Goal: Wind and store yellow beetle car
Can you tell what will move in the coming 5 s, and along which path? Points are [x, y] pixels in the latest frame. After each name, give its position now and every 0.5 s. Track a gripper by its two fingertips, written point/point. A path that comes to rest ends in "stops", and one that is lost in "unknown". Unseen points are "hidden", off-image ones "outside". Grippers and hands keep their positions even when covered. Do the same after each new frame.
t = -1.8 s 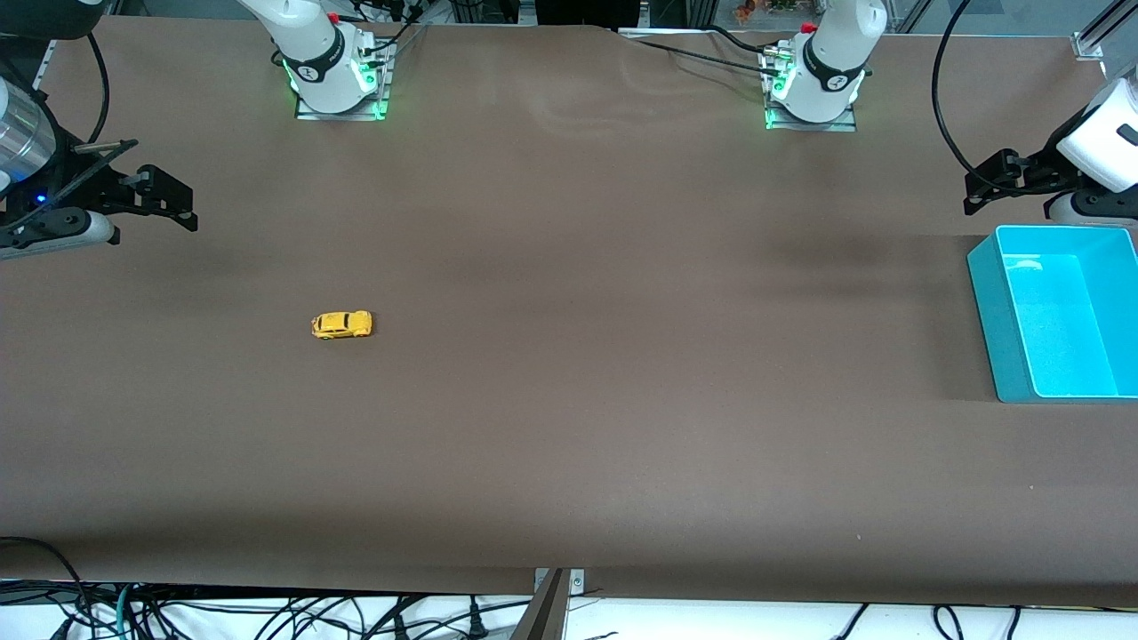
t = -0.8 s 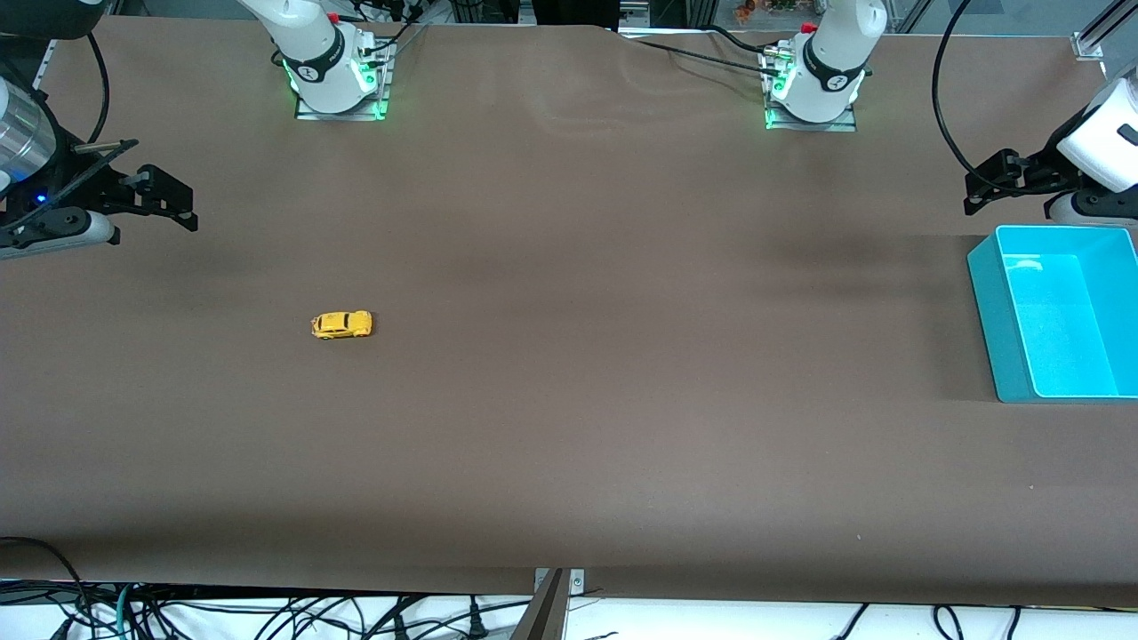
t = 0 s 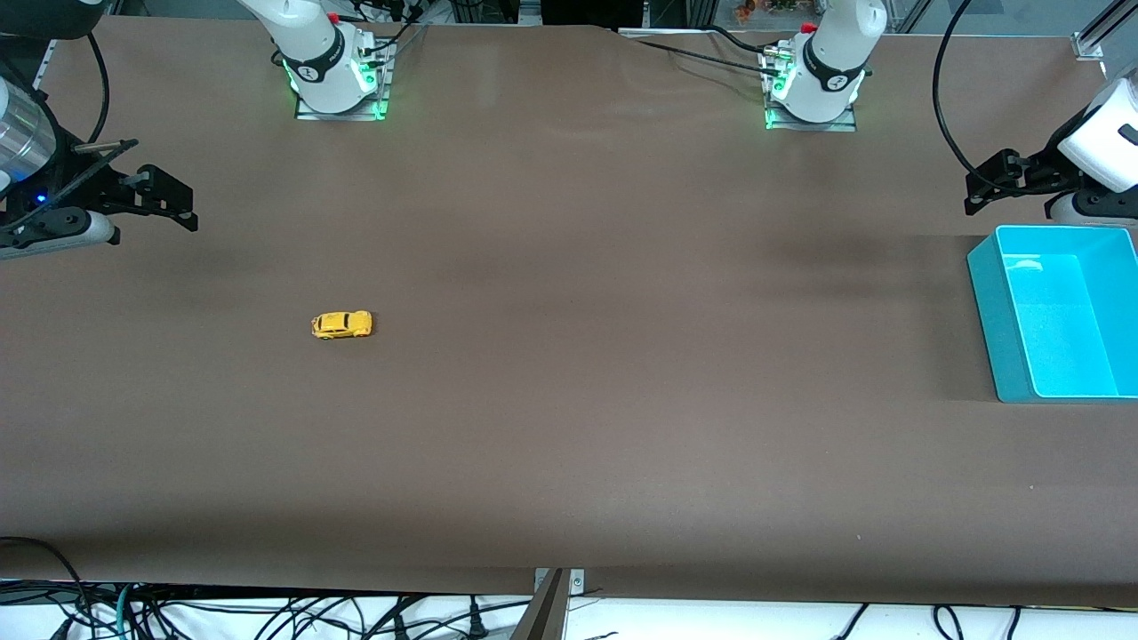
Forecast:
robot's right gripper: [121, 237]/[192, 225] [123, 234]/[193, 222] [123, 234]/[193, 222] [123, 234]/[193, 222] [124, 235]/[194, 223] [157, 256]/[223, 243] [209, 279]/[269, 262] [287, 289]/[333, 260] [318, 299]/[342, 256] [326, 328]/[339, 285] [334, 341]/[343, 299]

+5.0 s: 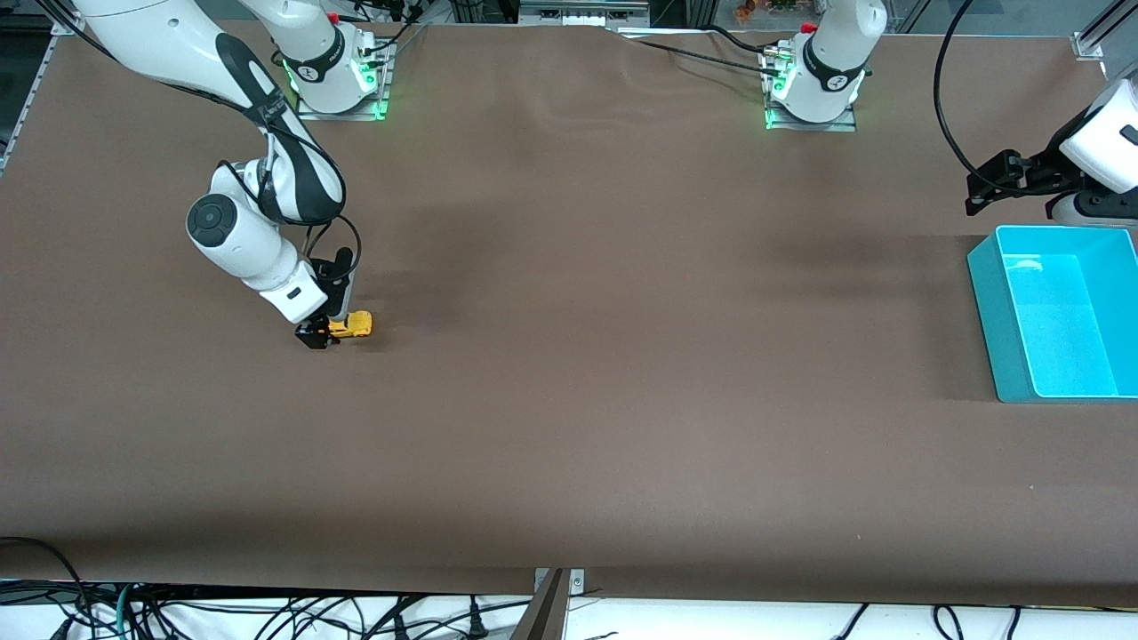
yellow toy beetle car: [341, 325] [341, 324] [341, 324] [336, 324] [322, 324] [297, 325] [266, 325] [239, 324] [247, 325] [330, 321] [504, 320]
robot's right gripper: [334, 341]/[343, 299] [336, 335]/[342, 308] [337, 332]/[341, 312] [331, 333]/[335, 313] [322, 334]/[325, 313] [292, 335]/[294, 315] [261, 336]/[263, 316] [230, 334]/[234, 314] [231, 335]/[235, 313] [231, 355]/[238, 311] [213, 360]/[225, 310]

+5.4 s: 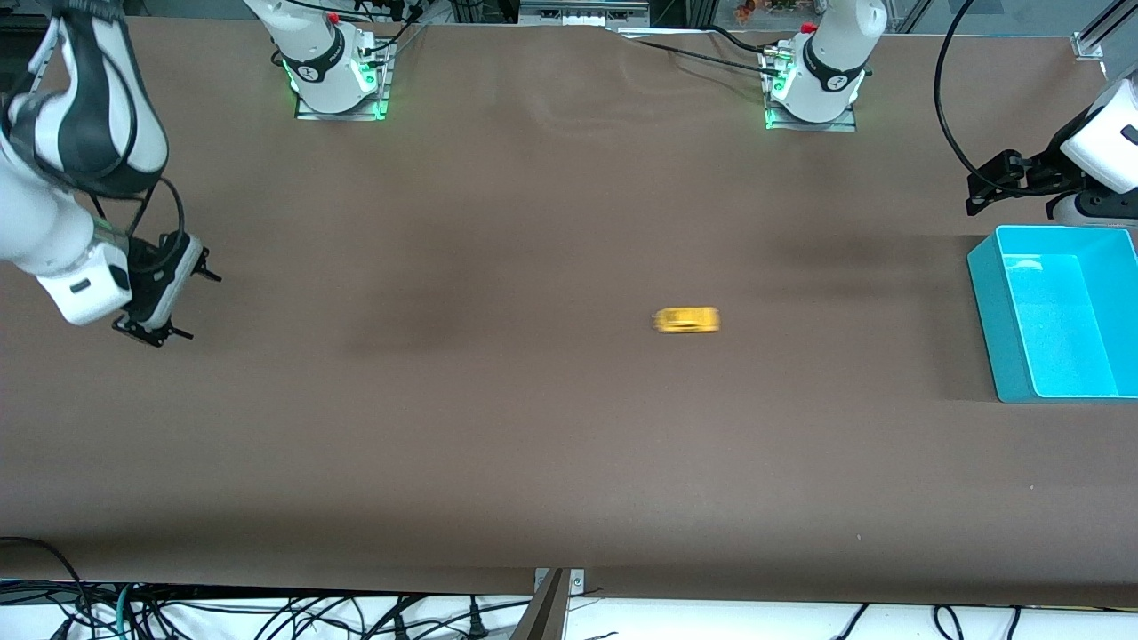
yellow toy beetle car: [686, 320] [840, 316] [930, 315] [950, 315] stops
robot's left gripper: [972, 204]/[1047, 207] [972, 204]/[1047, 207] [972, 206]/[1046, 209] [959, 205]/[1030, 208] [956, 206]/[1024, 221] [984, 215]/[1037, 254] [980, 240]/[1007, 291] [975, 256]/[987, 304] [964, 271]/[970, 317] [958, 286]/[965, 331] [951, 289]/[957, 333]
robot's right gripper: [188, 333]/[215, 281] [167, 292]/[212, 243] [116, 245]/[178, 205] [127, 194]/[198, 177] [129, 184]/[202, 173] [126, 183]/[198, 173] [114, 183]/[187, 174] [109, 192]/[182, 185] stops

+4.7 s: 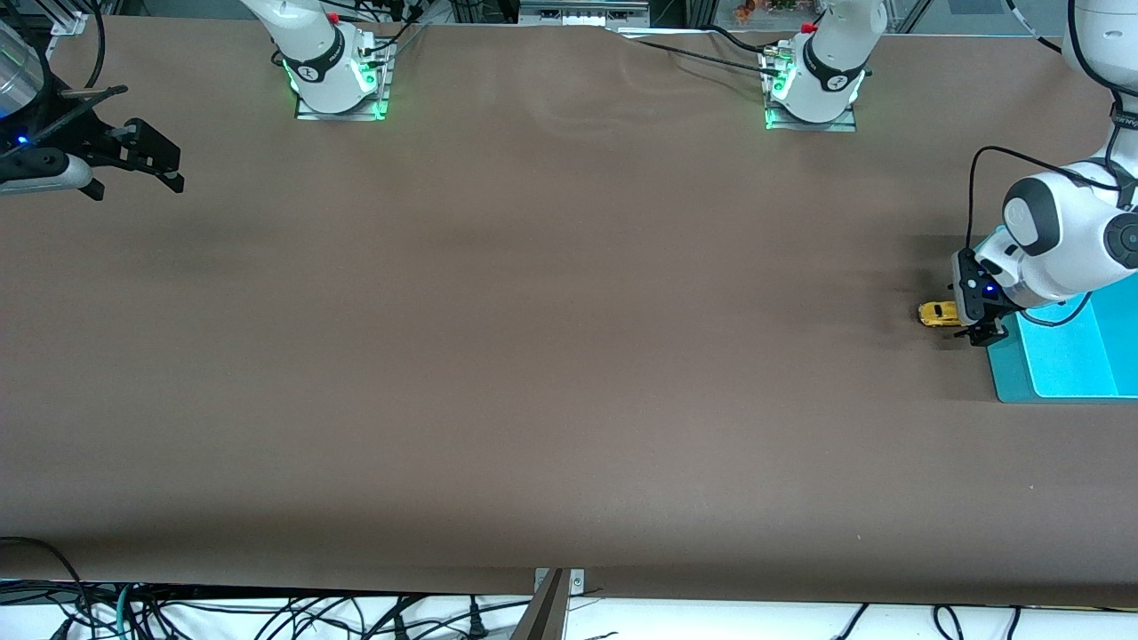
yellow toy beetle car: [950, 315] [950, 315] [951, 316] [944, 316] [945, 307] [1000, 296] [1054, 286] [1071, 285] [1059, 292] [1048, 299] [1042, 302]
robot's left gripper: [955, 289]/[961, 333] [952, 289]/[958, 332] [950, 303]/[953, 324] [949, 307]/[951, 328] [936, 299]/[936, 322] [1010, 302]/[1010, 327] [1096, 260]/[1098, 285] [1067, 284]/[1069, 307] [1051, 289]/[1052, 313] [1072, 280]/[1075, 327] [1135, 268]/outside

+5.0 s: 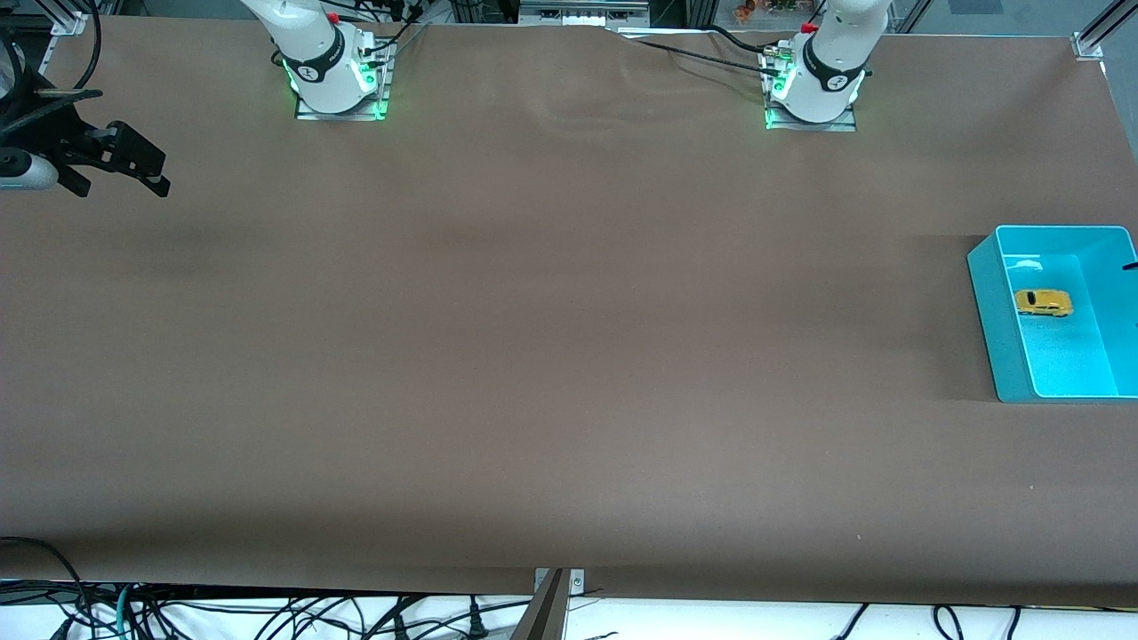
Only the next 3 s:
robot's left gripper: [1133, 269]/outside [1105, 257]/[1135, 310] [1046, 257]/[1096, 298] [974, 219]/[1045, 242] [964, 217]/[1036, 227] [966, 209]/[1038, 216] [960, 206]/[1032, 213]

